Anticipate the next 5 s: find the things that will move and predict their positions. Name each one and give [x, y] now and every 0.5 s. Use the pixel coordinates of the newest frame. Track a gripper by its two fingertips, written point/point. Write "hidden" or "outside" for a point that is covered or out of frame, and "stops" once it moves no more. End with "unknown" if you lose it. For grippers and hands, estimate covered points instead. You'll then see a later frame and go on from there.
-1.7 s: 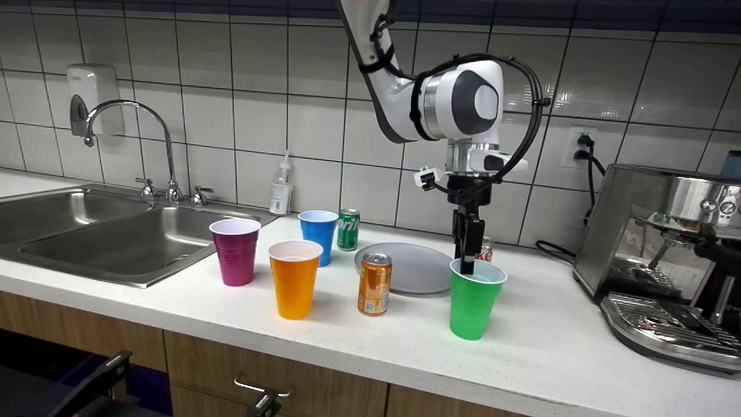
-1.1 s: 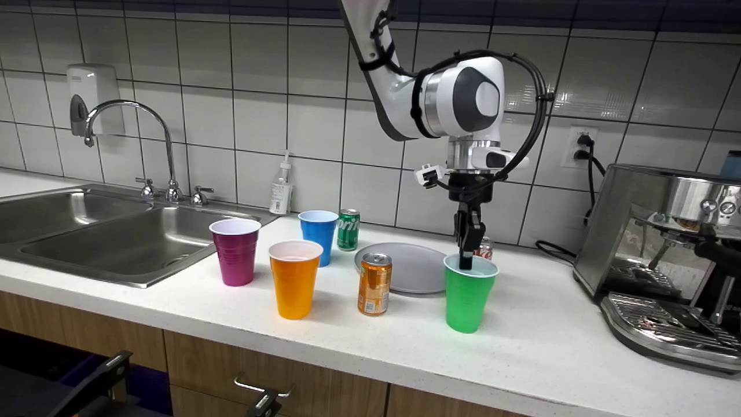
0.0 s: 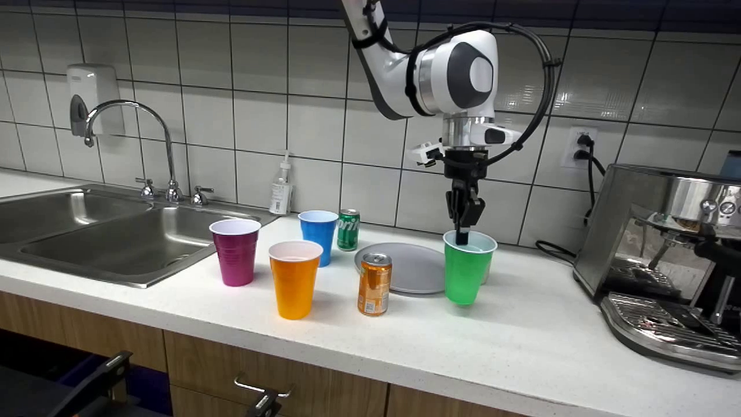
green plastic cup: [467, 266] [456, 253] [448, 243] [447, 242] [447, 243] [449, 246] stops
gripper: [463, 246]/[462, 245] [450, 230]/[449, 230] [441, 225]/[440, 224] [441, 225]/[441, 225] [441, 226]/[440, 226] [443, 230]/[442, 229] [446, 229]/[442, 228] [455, 226]/[438, 222] [463, 224]/[439, 218] stops

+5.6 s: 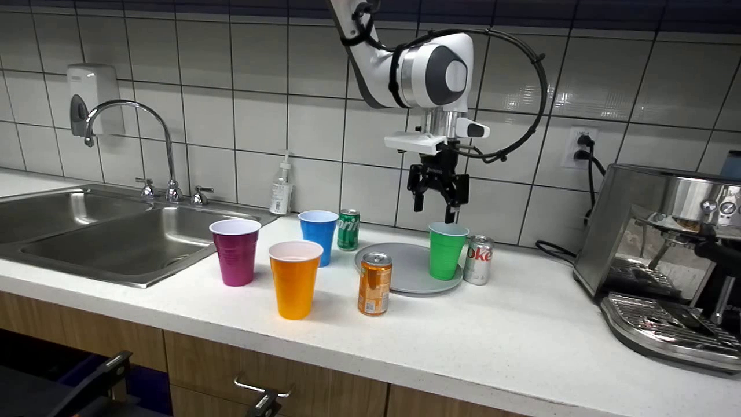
gripper: [450, 224]/[420, 213] [427, 222]/[396, 211] [401, 223]/[370, 212] [382, 220]/[352, 209] [368, 217]/[336, 206] [360, 220]/[327, 210] [360, 221]/[327, 211] [360, 221]/[327, 211] [360, 222]/[327, 212] [358, 222]/[326, 213] [352, 226]/[320, 217]

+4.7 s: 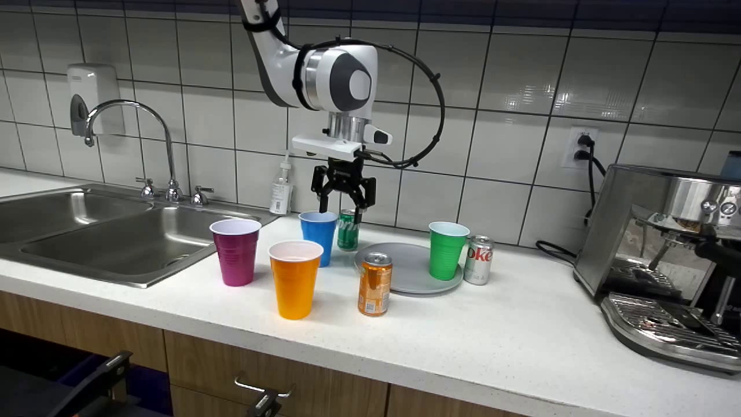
blue plastic cup: [318, 237] [318, 237] [318, 237] [317, 237] [318, 237] [328, 232] [340, 225] [346, 219] [348, 210] [357, 215] [365, 220]
gripper: [357, 223]/[324, 214] [351, 228]/[318, 219] [344, 233]/[322, 227] [334, 233]/[331, 232] [332, 231]/[331, 231] [342, 227]/[340, 227] [356, 221]/[355, 220] [363, 214]/[361, 214] [365, 204]/[364, 203] [374, 206]/[373, 206] [384, 216]/[382, 216]

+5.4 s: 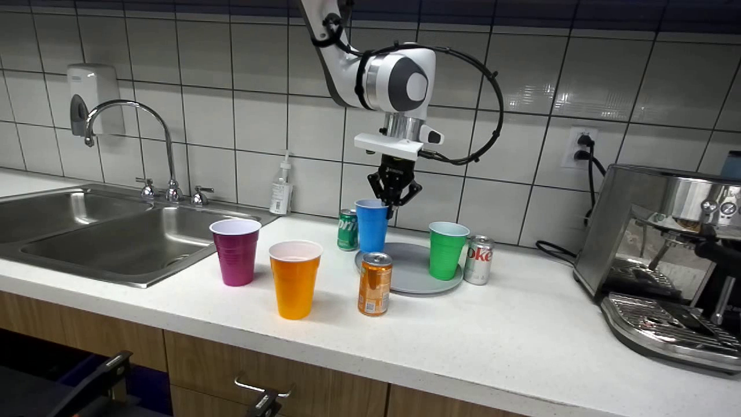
blue plastic cup: [372, 225] [387, 222] [394, 227] [396, 230] stops
gripper: [389, 220]/[388, 219] [403, 218]/[402, 218] [410, 223]/[409, 223] [412, 225]/[410, 224] [410, 229]/[409, 228] [414, 224]/[412, 224] [414, 227]/[413, 227] [425, 226]/[406, 222] [437, 215]/[406, 210] stops

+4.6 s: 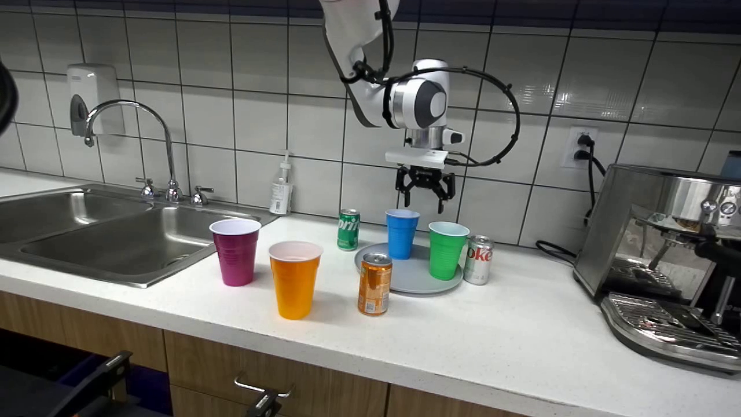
gripper: [440, 213]/[408, 208] [437, 212]/[405, 207] [424, 212]/[391, 207] [407, 211]/[372, 206] [380, 207]/[344, 202] [356, 205]/[317, 200] [335, 209]/[294, 203] [318, 212]/[275, 206] [301, 214]/[257, 209] [291, 221]/[247, 216] [291, 222]/[246, 217]

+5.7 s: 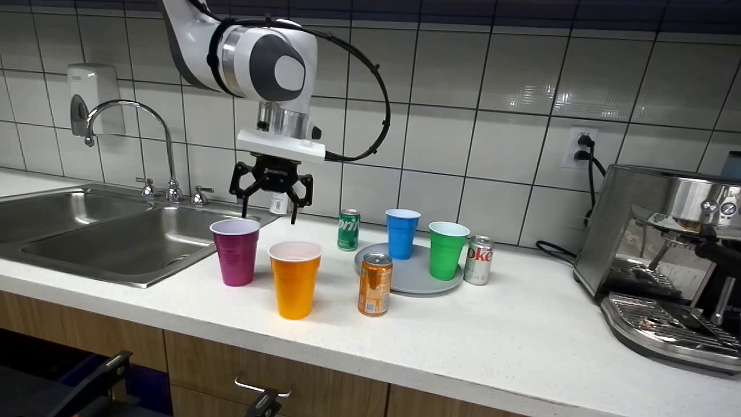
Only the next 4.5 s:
purple plastic cup: [236, 250] [236, 250] [236, 250] [236, 250] [238, 250] [241, 243] [261, 231] [287, 224] [313, 219] [333, 214]
gripper: [291, 222]/[247, 218] [289, 226]/[245, 222] [286, 233]/[243, 230] [273, 238]/[254, 238] [262, 238]/[260, 238] [262, 232]/[260, 232] [280, 219]/[278, 219] [309, 216]/[307, 216] [338, 210]/[335, 210] [355, 208]/[353, 208]

